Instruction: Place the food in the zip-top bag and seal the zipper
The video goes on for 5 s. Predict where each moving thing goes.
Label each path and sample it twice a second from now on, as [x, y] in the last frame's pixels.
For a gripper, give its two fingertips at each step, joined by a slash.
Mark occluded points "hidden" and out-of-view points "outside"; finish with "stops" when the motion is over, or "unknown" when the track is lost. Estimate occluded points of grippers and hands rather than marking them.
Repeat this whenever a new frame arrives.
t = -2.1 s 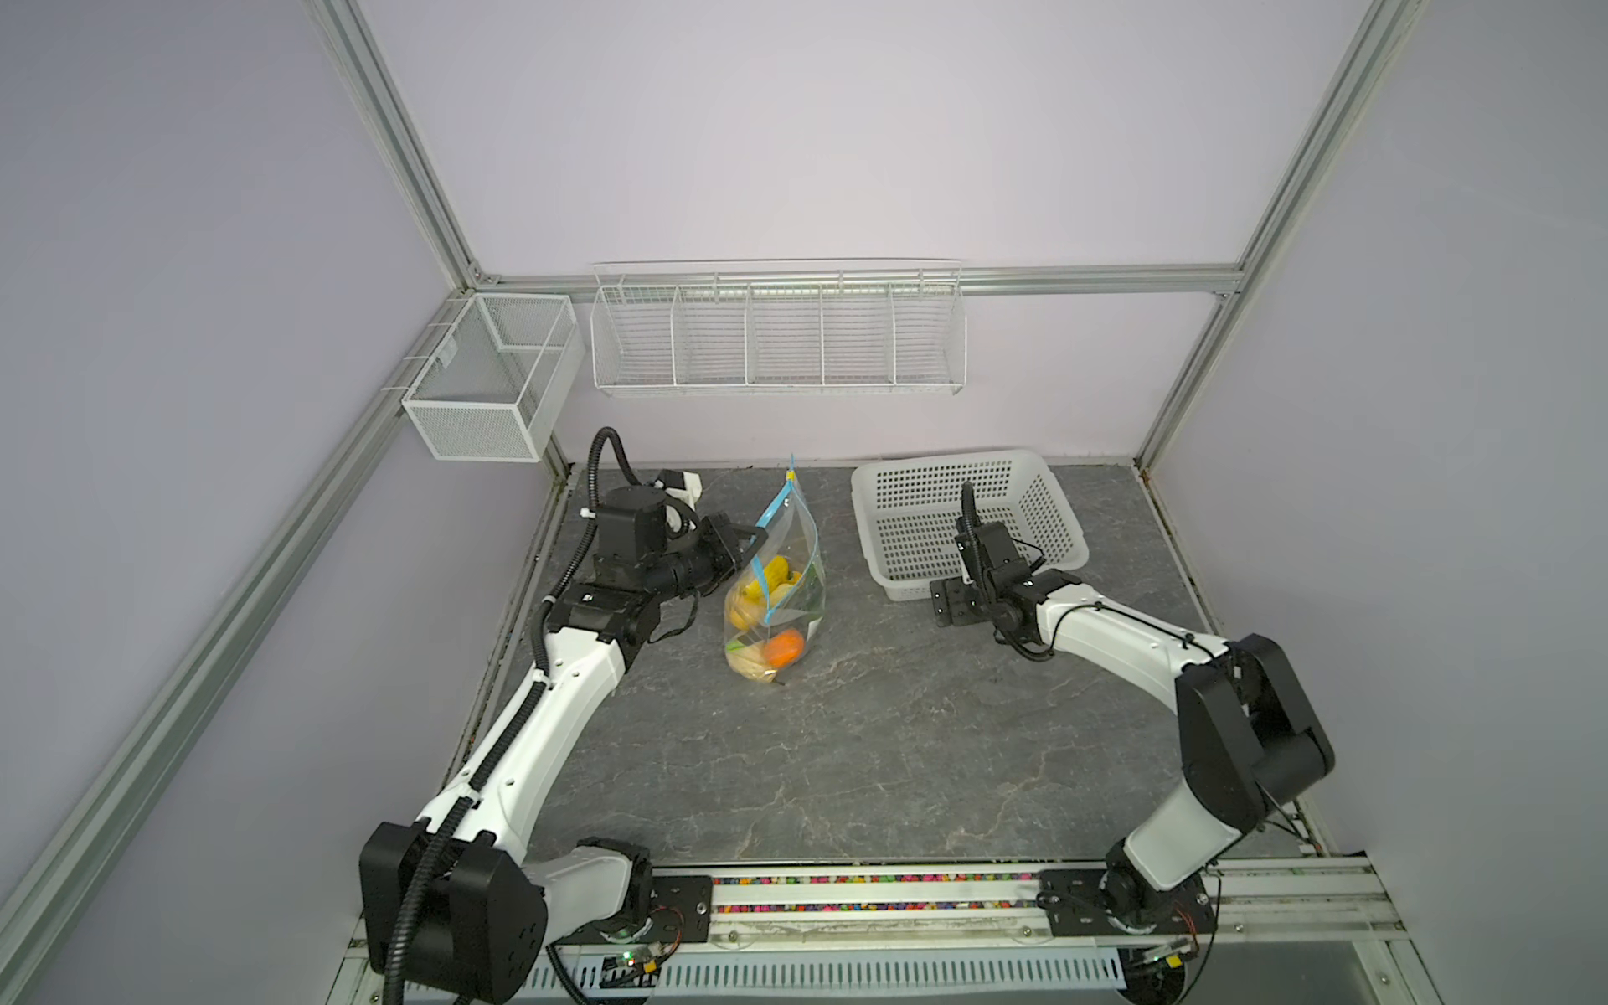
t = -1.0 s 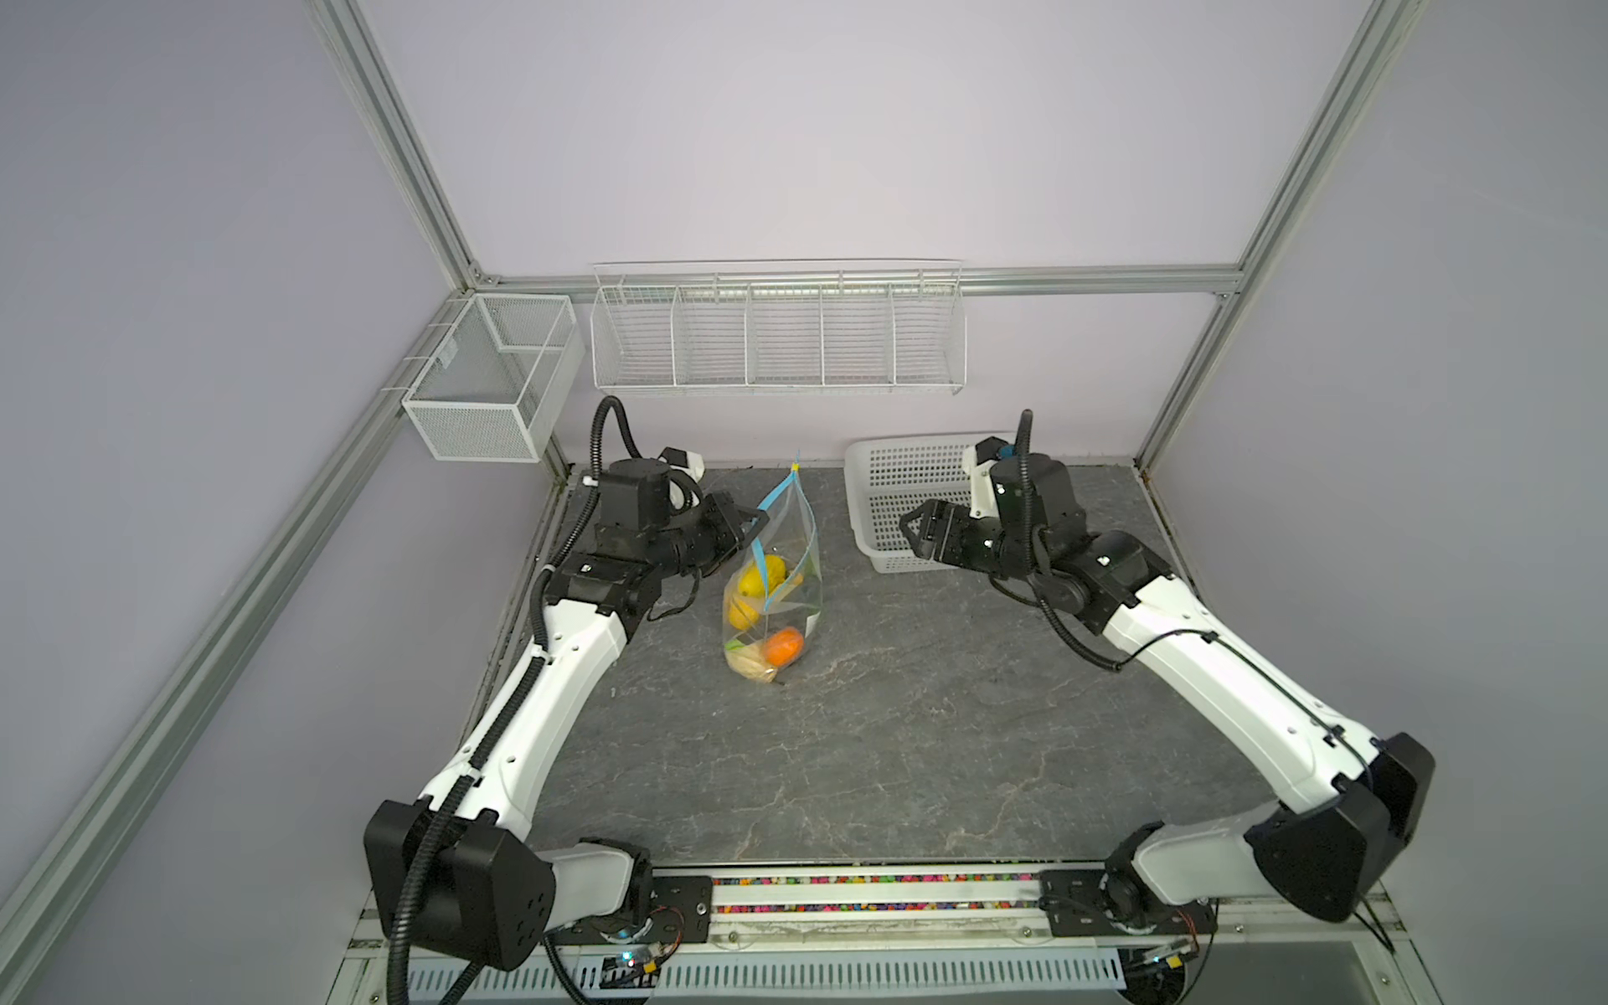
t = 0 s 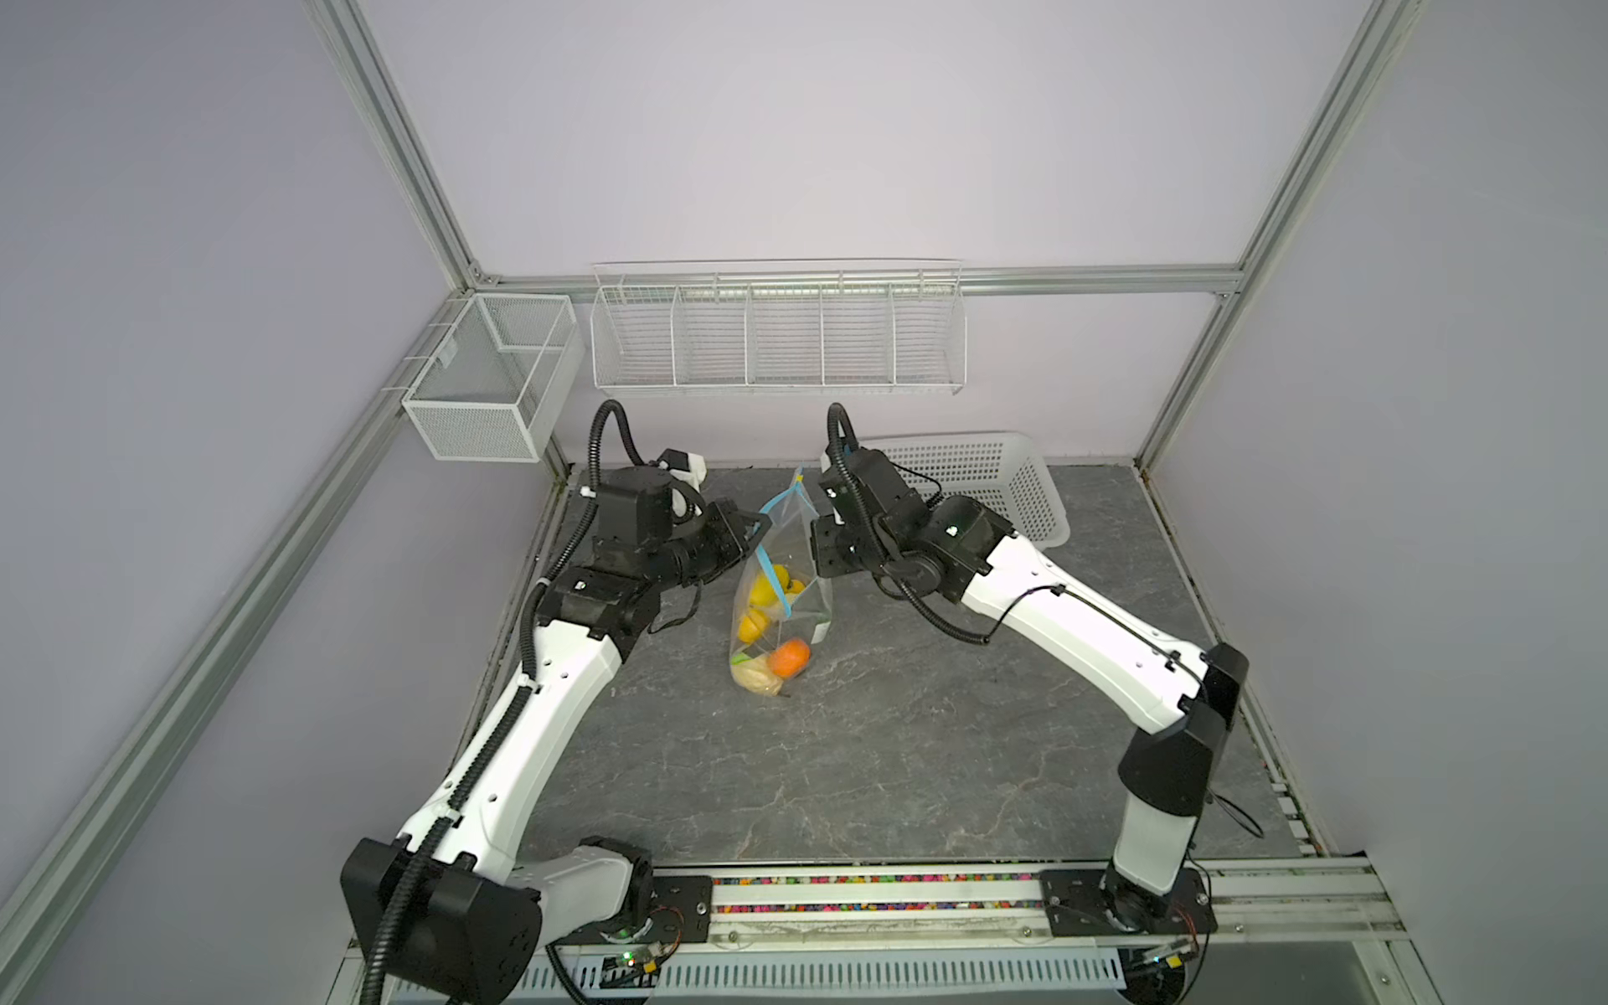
clear zip-top bag with blue zipper: [781, 595] [760, 590] [724, 599] [725, 609] [765, 592] [769, 601] [758, 618] [756, 616] [758, 616] stops
bright orange tangerine: [789, 658] [777, 654] [732, 662] [727, 671] [788, 646] [795, 656] [779, 678] [779, 676] [779, 678] [779, 677] [799, 659]
long yellow vegetable: [766, 588] [746, 584] [706, 594] [708, 607] [748, 588] [743, 604] [724, 630] stops
yellow pear: [751, 626] [735, 622] [694, 626] [690, 635] [741, 629] [744, 646] [729, 668] [729, 666] [730, 666] [730, 666] [747, 662]
round cream-colored food: [756, 676] [746, 674] [696, 677] [686, 684] [767, 671] [776, 687] [753, 711] [751, 709] [753, 709] [754, 709] [777, 697]
round yellow-orange fruit: [789, 590] [761, 590] [721, 598] [718, 608] hidden hidden hidden hidden hidden hidden [736, 633]
small green vegetable: [804, 616] [780, 602] [743, 603] [746, 611] [777, 596] [778, 595] [768, 599] [764, 593] [764, 590] [765, 589] [780, 589]
dark eggplant: [771, 638] [756, 632] [716, 636] [715, 644] [765, 627] [768, 640] [754, 660] [754, 658] [755, 657] [756, 654] [771, 640]
left gripper: [766, 518]/[766, 525] [727, 508]/[727, 515] [705, 511]/[705, 518] [730, 520]/[730, 527] [739, 517]/[741, 525] [746, 529]/[748, 537] [753, 545]/[755, 553] [747, 545]/[749, 553] [743, 544]/[745, 551] [745, 533]/[744, 552] [747, 508]/[739, 544]
right gripper: [809, 520]/[817, 555] [785, 512]/[789, 545] [766, 525]/[770, 559] [778, 534]/[781, 563] [766, 513]/[774, 539] [755, 517]/[768, 541] [751, 550]/[768, 577] [751, 651]/[776, 695] [771, 642]/[786, 687] [784, 621]/[794, 661] [813, 582]/[820, 599]

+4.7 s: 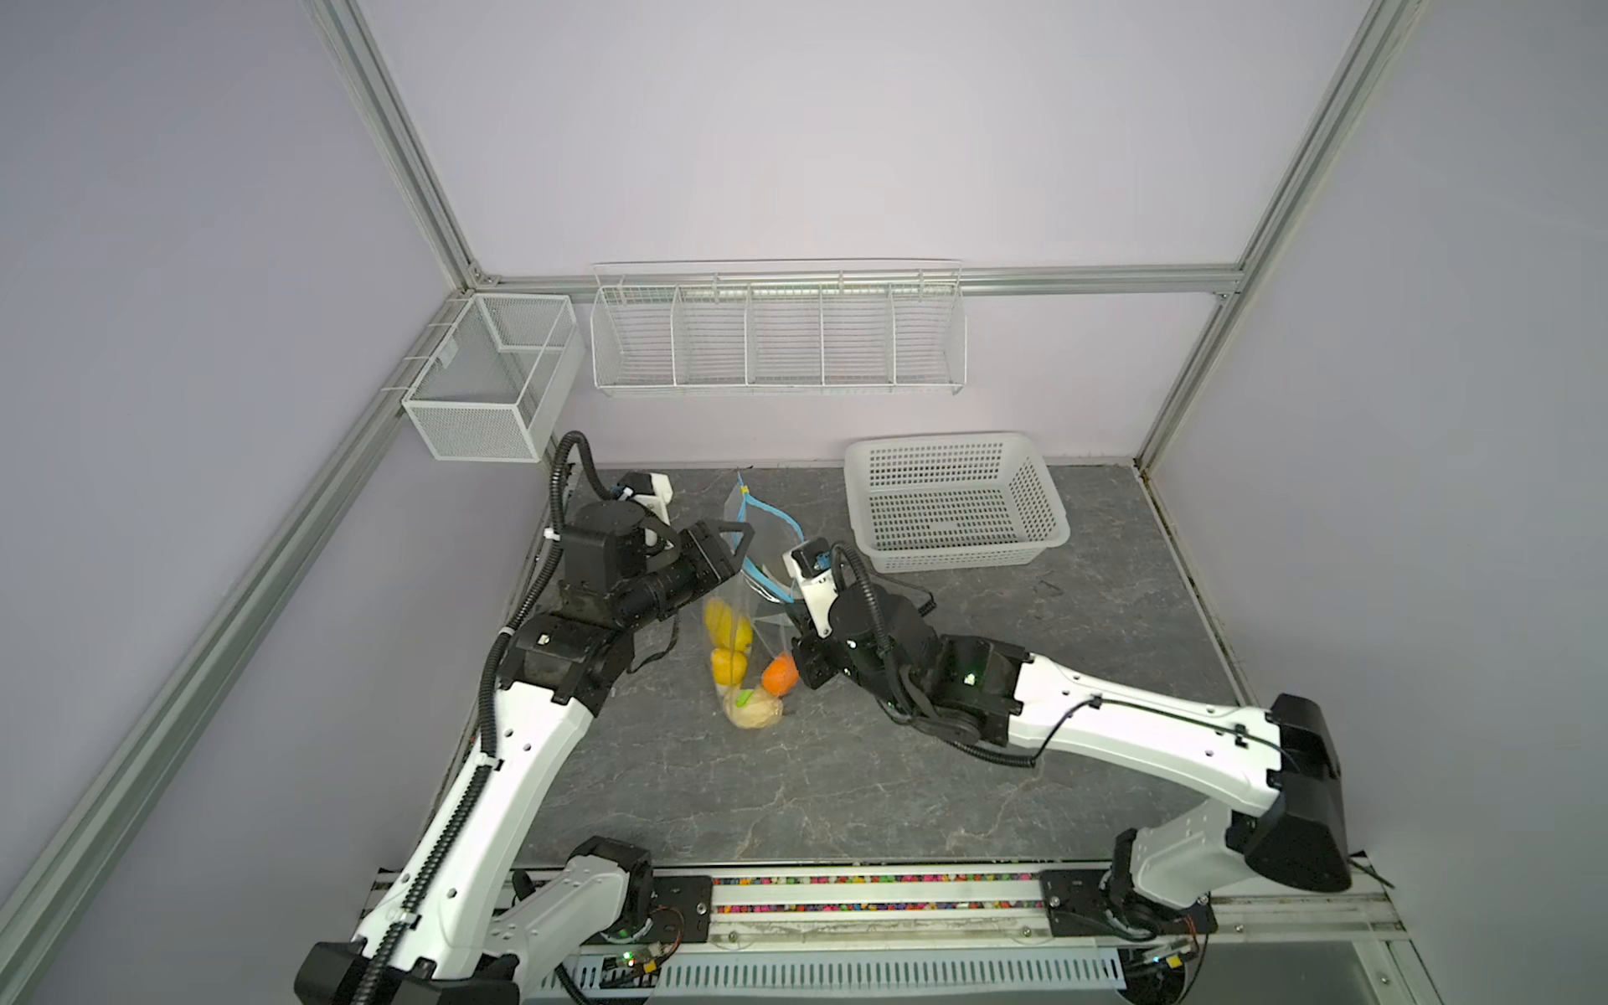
clear zip-top bag with blue zipper: [756, 616] [784, 603] [840, 605] [854, 611] [853, 612] [850, 609] [850, 607] [851, 602] [846, 606] [842, 614] [837, 632]
bright orange tangerine: [779, 676] [826, 649] [893, 644] [900, 656] [902, 655] [900, 651] [898, 647] [901, 642] [886, 636] [869, 629] [854, 630]
long yellow vegetable: [726, 626] [751, 629] [813, 641] [818, 644] [821, 645] [819, 644] [817, 643] [821, 640] [815, 649] [810, 663] [805, 681]
yellow pear: [729, 666] [773, 663] [842, 672] [845, 676] [849, 678] [847, 676] [848, 673] [851, 670] [848, 671] [847, 674] [845, 685]
round cream-colored food: [754, 709] [807, 690] [881, 691] [880, 701] [884, 700] [882, 697] [883, 693] [888, 687] [881, 683] [874, 680] [866, 681]
long white vegetable: hidden [778, 677] [847, 684] [848, 689] [851, 690] [850, 687] [850, 685] [853, 682] [840, 682] [825, 683] [817, 690]
round yellow-orange fruit: hidden [751, 636] [809, 649] [813, 654] [816, 655] [814, 654] [812, 651] [816, 650] [803, 663] [789, 682] [781, 702]
small green vegetable: [766, 590] [801, 588] [859, 592] [868, 600] [871, 600] [868, 598] [865, 595] [867, 592] [851, 595] [834, 600] [821, 611]
dark eggplant: [756, 653] [794, 633] [856, 632] [862, 638] [864, 637] [862, 634] [862, 632] [863, 627] [853, 630] [841, 635] [830, 646]
left gripper: [749, 525]/[744, 553] [751, 506]/[743, 541] [773, 536]/[770, 552] [771, 556]/[775, 573] [742, 508]/[769, 541] [758, 495]/[771, 522] [773, 494]/[779, 517] [778, 505]/[778, 513] [784, 520]/[784, 525] [793, 536]/[793, 541] [805, 565]/[805, 570]
right gripper: [786, 611]/[796, 646] [840, 564]/[844, 572] [899, 554]/[902, 562] [929, 570]/[932, 578] [926, 569]/[929, 577] [923, 564]/[925, 571] [918, 559]/[921, 566] [921, 553]/[924, 560] [915, 549]/[915, 570] [908, 543]/[905, 583] [874, 556]/[872, 591]

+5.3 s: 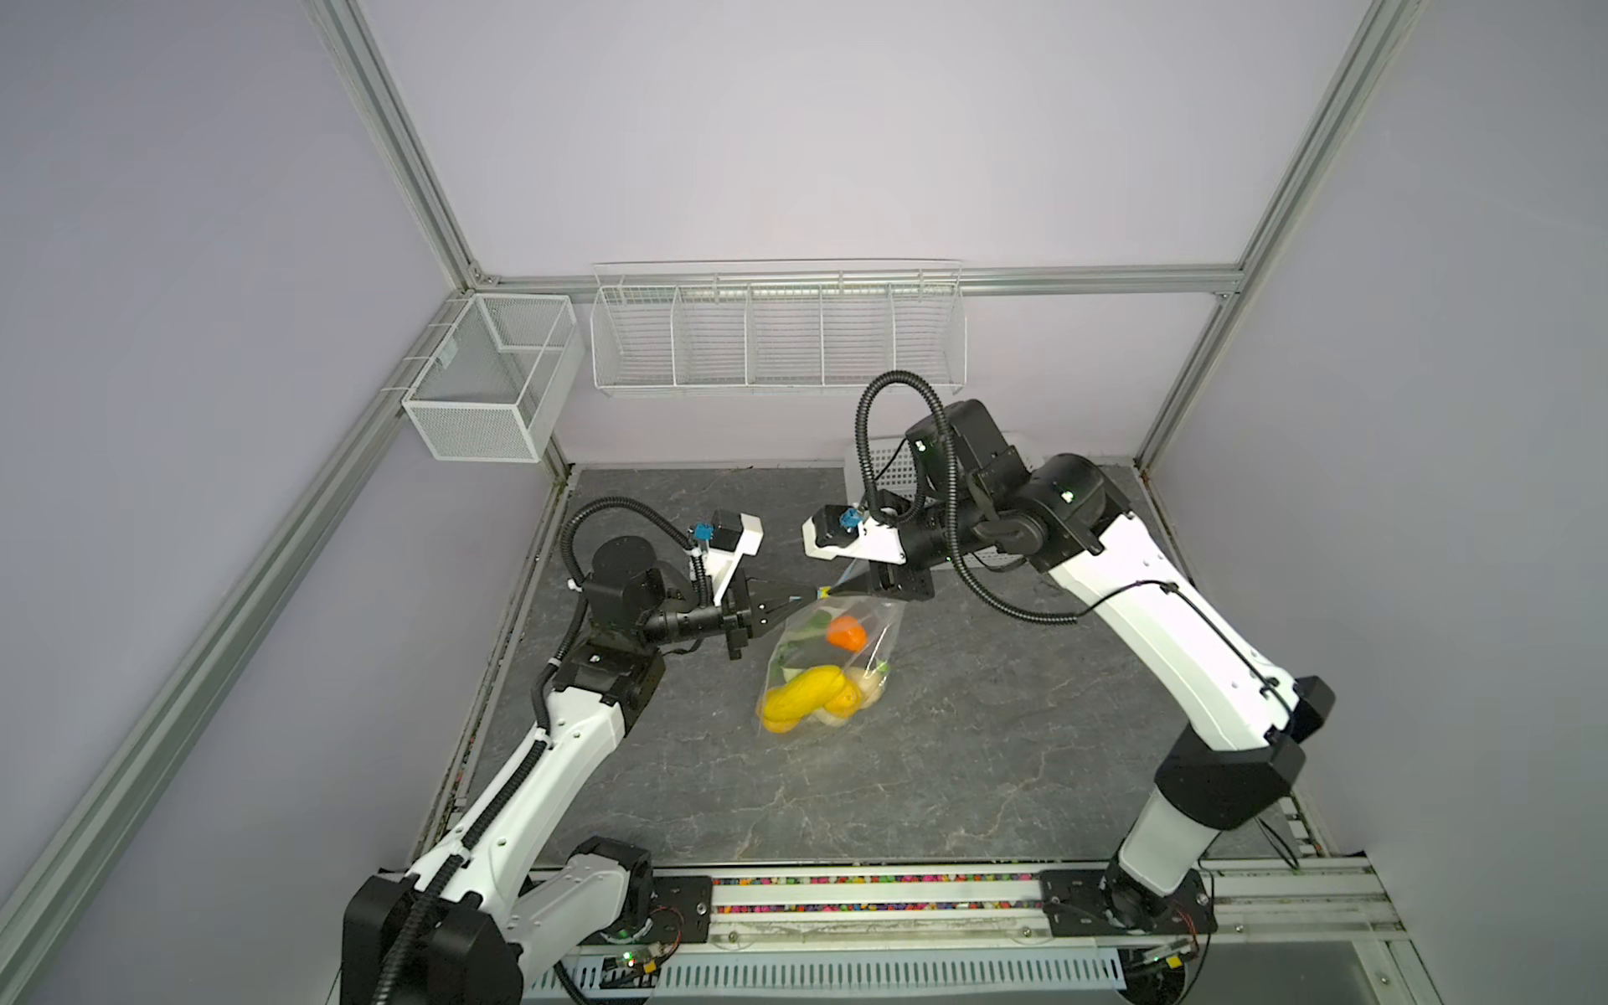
clear zip-top bag with blue zipper: [834, 653] [829, 653] [832, 653] [832, 653] [832, 653] [832, 653] [827, 646] [811, 640] [790, 634] stops
long yellow vegetable: [801, 696] [796, 696] [799, 696] [801, 696] [804, 698] [801, 698] [791, 696] [772, 684] [743, 674] stops
yellow pear: [842, 698] [837, 696] [839, 698] [842, 698] [844, 698] [844, 698] [834, 698] [812, 695] [785, 689] stops
round cream-colored food: [862, 686] [859, 683] [862, 686] [862, 686] [862, 686] [862, 688] [862, 696] [846, 702] [818, 699] stops
long white vegetable: [817, 701] [814, 701] [817, 701] [817, 701] [819, 703] [819, 703] [812, 703] [796, 703] [770, 699] stops
round yellow-orange fruit: [781, 716] [776, 716] [779, 716] [779, 716] [781, 719] [781, 719] [771, 711] [755, 693] [728, 682] stops
small green vegetable: [817, 623] [809, 626] [814, 628] [814, 628] [814, 628] [814, 628] [814, 626] [802, 626] [778, 621] stops
dark eggplant: [824, 658] [819, 658] [822, 658] [822, 658] [824, 661] [824, 661] [819, 661] [807, 659] [785, 654] stops
left gripper: [814, 595]/[814, 600] [809, 603]/[809, 608] [809, 598]/[809, 603] [807, 598]/[807, 603] [804, 598]/[804, 603] [796, 593]/[796, 598] [771, 580]/[771, 585] [738, 566]/[738, 574] [709, 556]/[709, 564] stops
right gripper: [829, 580]/[832, 593] [814, 593]/[819, 600] [812, 590]/[817, 598] [812, 590]/[817, 598] [809, 590]/[814, 598] [804, 590]/[809, 598] [801, 578]/[804, 585] [805, 572]/[808, 579] [815, 568]/[818, 576] [838, 561]/[840, 568] [860, 553]/[863, 561]

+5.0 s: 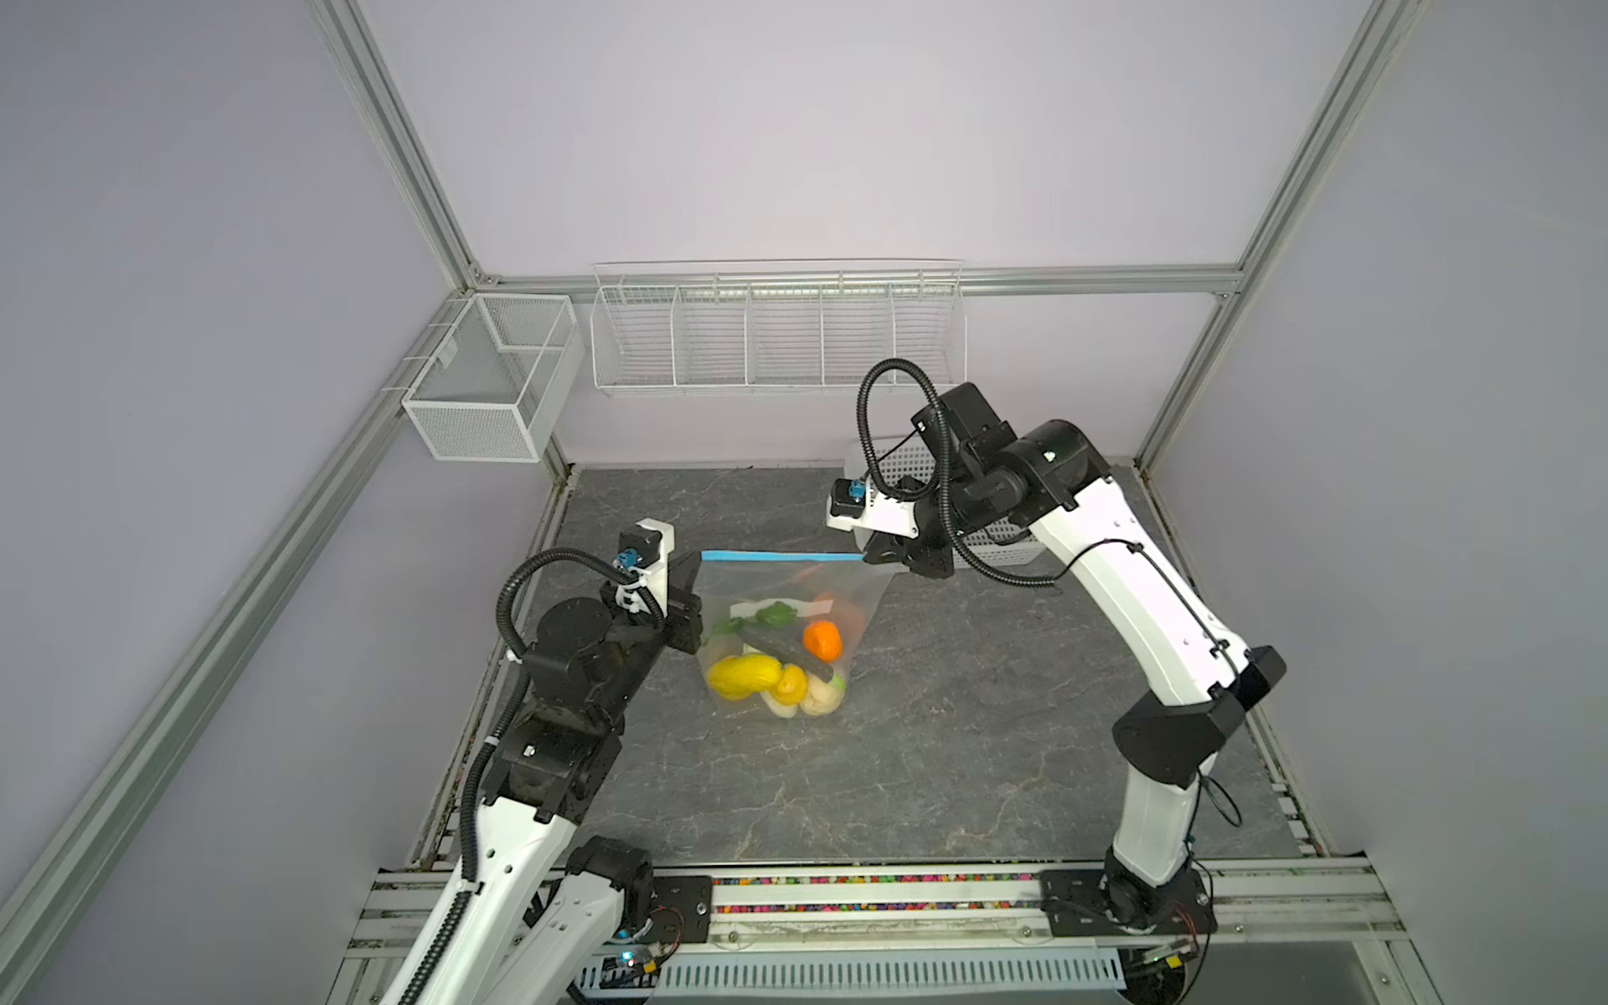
clear zip-top bag with blue zipper: [786, 626] [782, 626] [787, 626] [788, 626] [779, 643] [779, 675] [779, 687] [779, 668] [779, 652] stops
bright orange tangerine: [822, 641] [817, 638] [824, 641] [825, 641] [815, 658] [825, 688] [834, 709] [826, 681] [816, 654] stops
long yellow vegetable: [744, 673] [739, 673] [744, 673] [745, 672] [736, 694] [748, 735] [758, 751] [742, 704] [732, 671] stops
yellow pear: [789, 683] [782, 683] [789, 683] [788, 684] [782, 703] [795, 739] [801, 761] [788, 722] [776, 681] [765, 663] [764, 661]
round cream-colored food: [822, 693] [814, 691] [822, 691] [823, 694] [815, 713] [831, 748] [838, 767] [827, 742] [818, 723] stops
long white vegetable: [774, 696] [767, 694] [774, 696] [775, 696] [767, 716] [780, 752] [786, 770] [778, 743] [772, 723] stops
round yellow-orange fruit: [731, 683] [724, 681] [731, 681] [732, 679] [721, 702] [733, 748] [743, 775] [739, 750] [734, 728] stops
small green vegetable: [776, 616] [772, 613] [779, 613] [780, 611] [769, 626] [775, 659] [779, 672] [781, 658] [779, 645] [775, 643] hidden
dark eggplant: [786, 648] [782, 648] [787, 648] [788, 649] [780, 666] [788, 699] [796, 717] [793, 690] [791, 668] stops
left gripper: [699, 553]/[699, 560] [699, 553]/[699, 560] [701, 553]/[701, 560] [700, 553]/[700, 561] [688, 574]/[688, 581] [679, 608]/[679, 615] [685, 616]/[685, 623] [707, 583]/[707, 590] [722, 561]/[722, 569] [719, 534]/[730, 566] [771, 595]/[777, 628]
right gripper: [862, 553]/[864, 560] [874, 553]/[877, 560] [874, 553]/[877, 561] [876, 558]/[879, 566] [865, 567]/[868, 574] [856, 582]/[858, 590] [844, 581]/[846, 589] [838, 558]/[840, 565] [832, 543]/[837, 551] [838, 523]/[865, 539] [833, 605]/[869, 627]

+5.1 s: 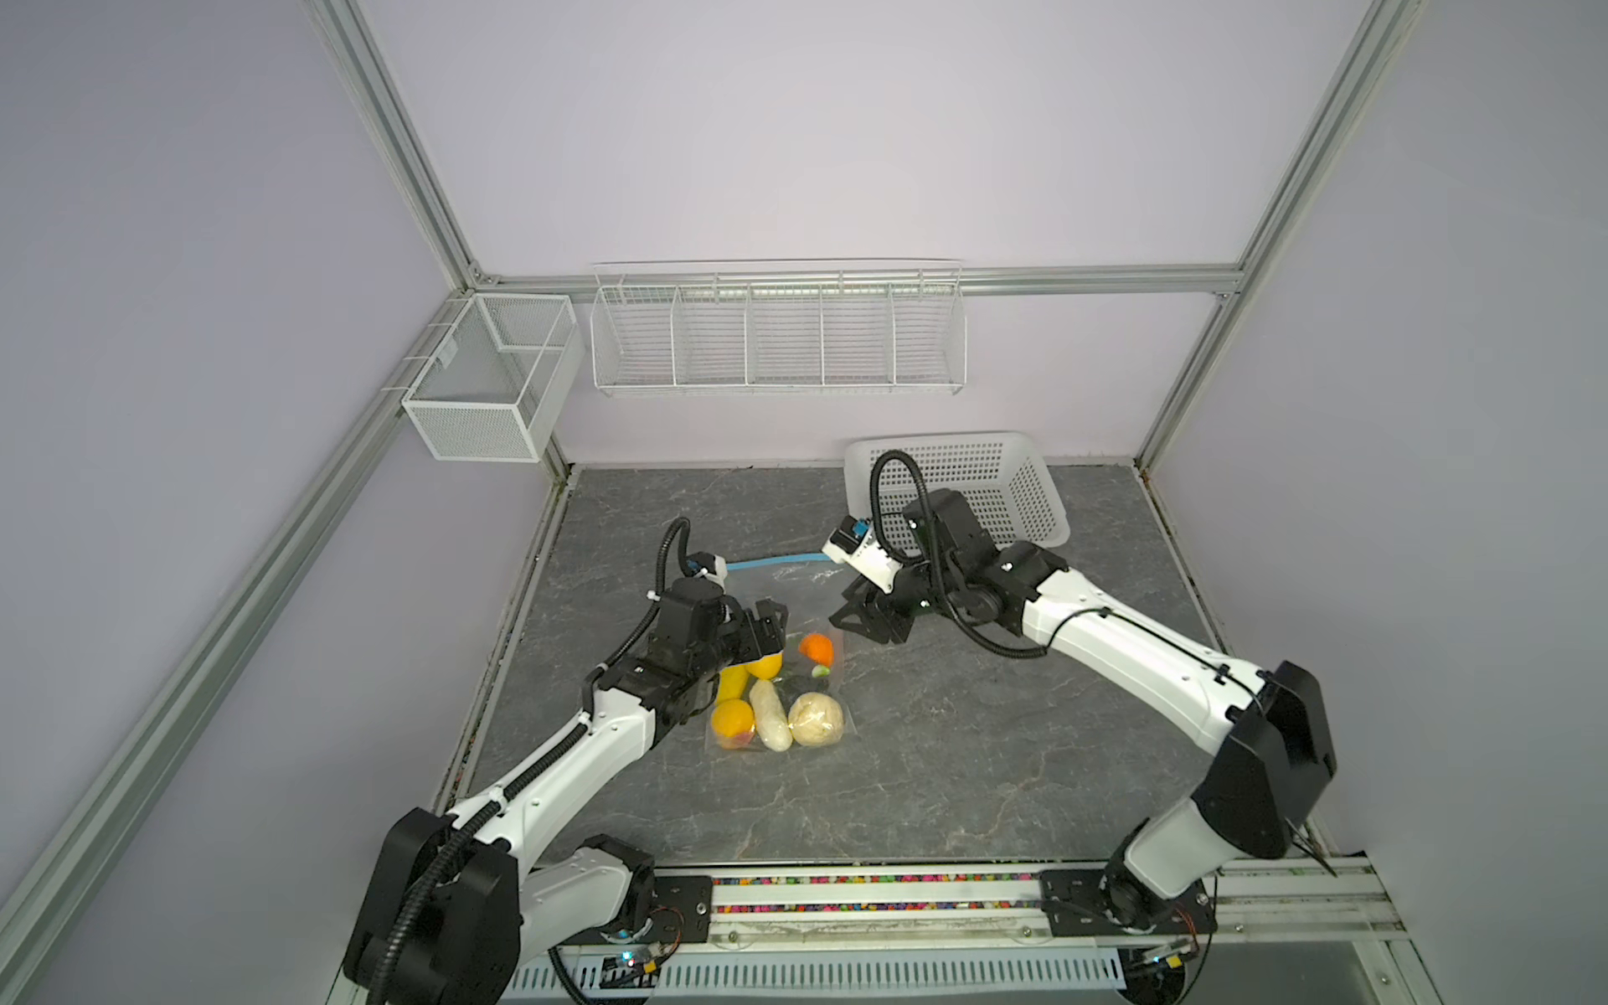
left gripper: [779, 606]/[784, 638] [783, 622]/[780, 655] [775, 632]/[776, 665] [765, 637]/[773, 670] [760, 634]/[767, 667] [773, 653]/[778, 690] [779, 667]/[782, 702] [772, 666]/[778, 701] [776, 646]/[783, 679] [773, 638]/[778, 672] [762, 627]/[766, 660]
right gripper: [832, 618]/[869, 641] [815, 654]/[848, 676] [817, 662]/[848, 685] [822, 662]/[852, 684] [822, 653]/[854, 675] [808, 681]/[846, 708] [798, 680]/[836, 709] [807, 643]/[840, 675] [809, 628]/[837, 661] [823, 613]/[851, 650] [856, 601]/[882, 641]

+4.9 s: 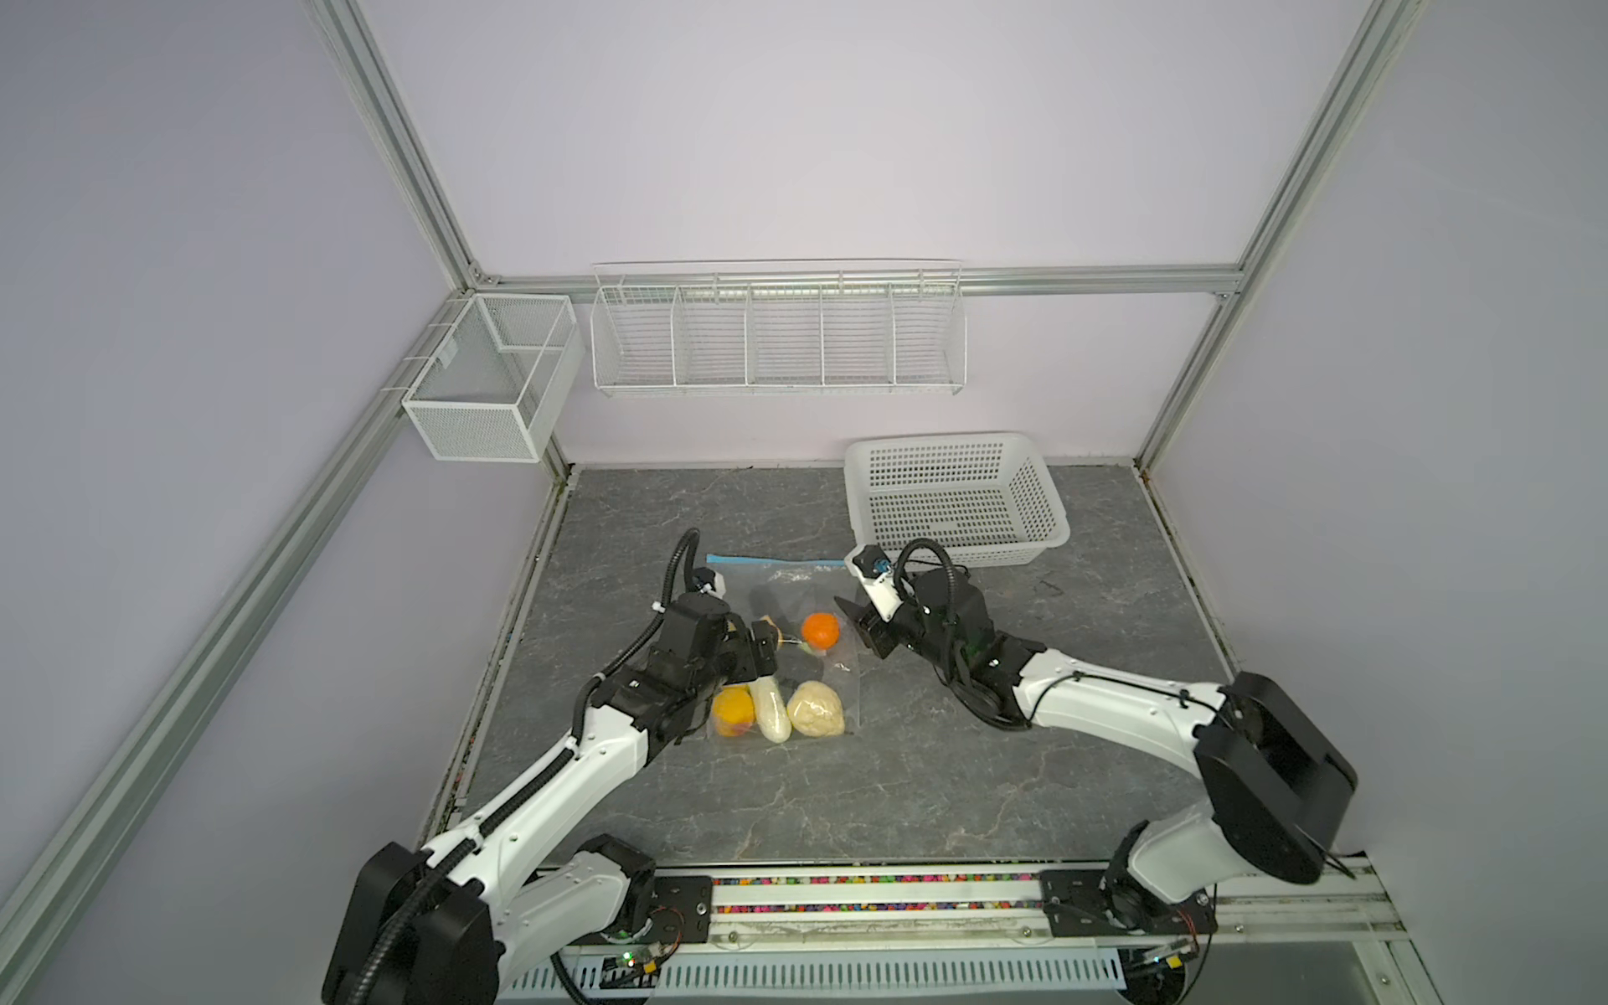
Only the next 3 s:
left gripper: [771, 631]/[774, 666] [724, 614]/[735, 636] [676, 598]/[696, 606] [665, 591]/[683, 611] stops
right gripper: [834, 600]/[862, 641] [945, 606]/[961, 644] [1055, 611]/[1060, 648] [1053, 611]/[1058, 646] stops

